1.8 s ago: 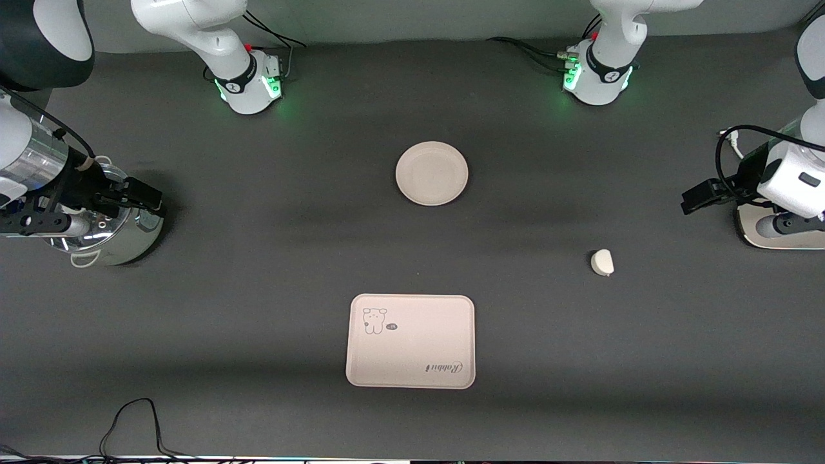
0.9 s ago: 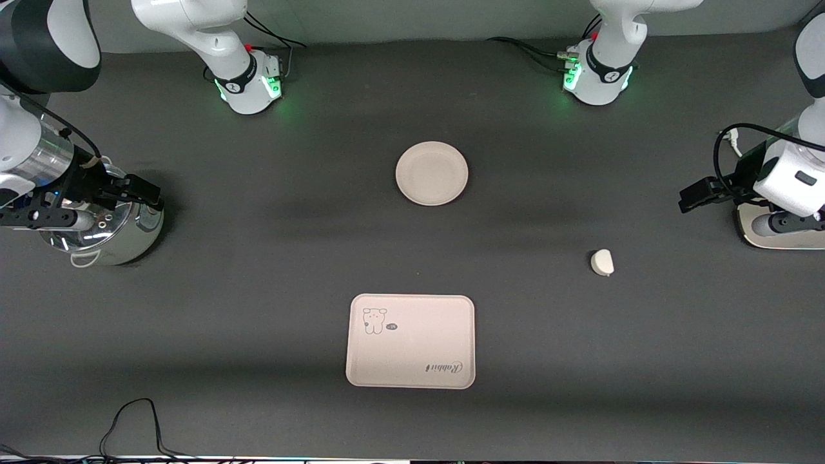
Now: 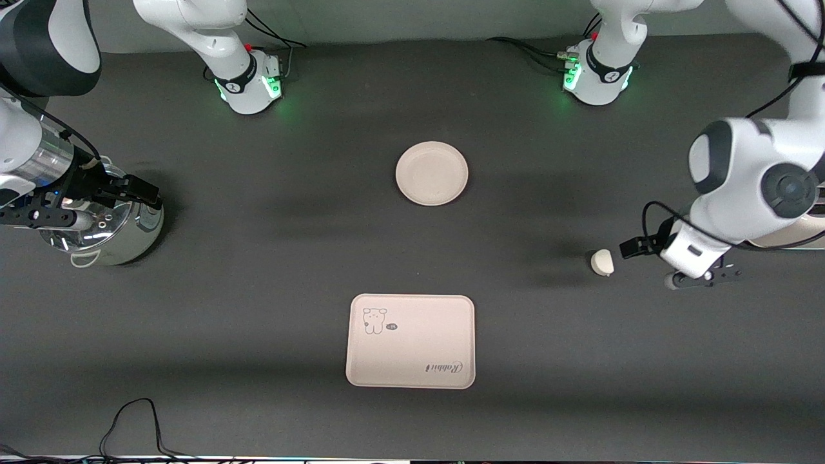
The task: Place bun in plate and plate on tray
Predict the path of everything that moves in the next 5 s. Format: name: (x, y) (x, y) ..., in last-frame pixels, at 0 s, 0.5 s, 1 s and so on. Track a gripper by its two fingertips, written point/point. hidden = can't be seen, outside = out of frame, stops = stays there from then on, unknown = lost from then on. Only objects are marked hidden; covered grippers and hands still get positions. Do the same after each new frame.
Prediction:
small white bun: (602, 263) (602, 263) (602, 263) (602, 263) (602, 263) (619, 245) (607, 191) hidden hidden hidden hidden
robot's left gripper: (625, 255)/(665, 250) (599, 269)/(633, 264) (586, 260)/(618, 255) (584, 260)/(611, 257) (593, 259)/(599, 258) (613, 237)/(621, 236) (618, 180)/(629, 180) (520, 156)/(533, 156) (450, 167)/(460, 166) (424, 162)/(435, 162) (427, 170)/(437, 169)
robot's right gripper: (116, 203)/(159, 205) (122, 192)/(167, 192) (124, 193)/(167, 194) (127, 196)/(169, 197) (142, 196)/(184, 196) (162, 197)/(203, 197) (197, 202)/(236, 201) (211, 206)/(249, 205) (212, 211)/(250, 210) stops

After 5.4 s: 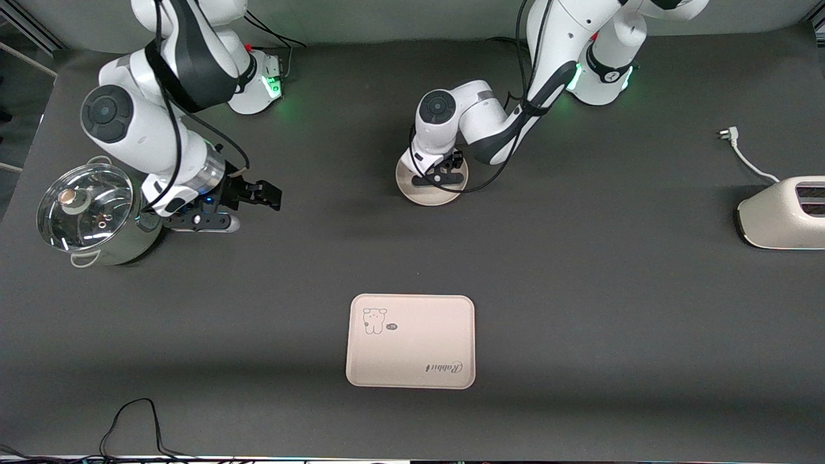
small white bun: hidden hidden (438, 175) (438, 175) (438, 175) (438, 175) (438, 175) (439, 183) (437, 206) (432, 240) (426, 294)
round beige plate: (432, 173) (432, 173) (432, 173) (432, 173) (432, 173) (432, 173) (432, 173) (432, 181) (429, 205) (422, 239) (416, 295)
robot's left gripper: (422, 172)/(444, 170) (434, 188)/(468, 183) (530, 246)/(573, 239) (650, 249)/(698, 237) (699, 236)/(749, 223) (702, 224)/(753, 214) (705, 213)/(757, 206) (706, 212)/(759, 205) stops
robot's right gripper: (238, 206)/(276, 206) (244, 205)/(283, 206) (263, 210)/(301, 211) (331, 199)/(368, 199) (360, 190)/(394, 187) (379, 181)/(410, 178) (384, 180)/(405, 179) (389, 184)/(399, 183) (395, 192)/(397, 192) (387, 218)/(389, 218) (366, 295)/(368, 296)

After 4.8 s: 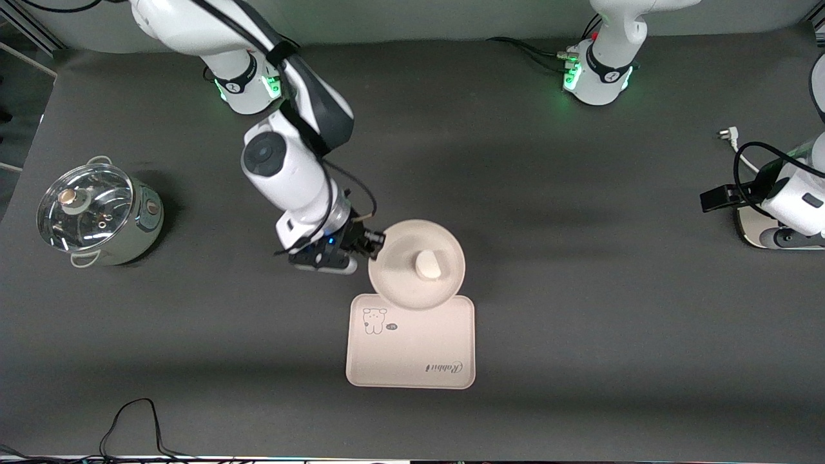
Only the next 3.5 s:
small white bun: (427, 264) (425, 339) (426, 351) (433, 354) stops
round beige plate: (416, 264) (415, 342) (415, 353) (422, 357) stops
robot's left gripper: (706, 207)/(759, 201) (704, 204)/(757, 199) (700, 205)/(752, 199) (704, 200)/(758, 195) (705, 175)/(756, 169) (705, 167)/(759, 161) stops
robot's right gripper: (372, 257)/(374, 257) (369, 333)/(371, 333) (377, 345)/(378, 346) (370, 355)/(386, 356) (255, 327)/(293, 325) (135, 234)/(176, 229) (90, 177)/(137, 173) (107, 183)/(155, 182)

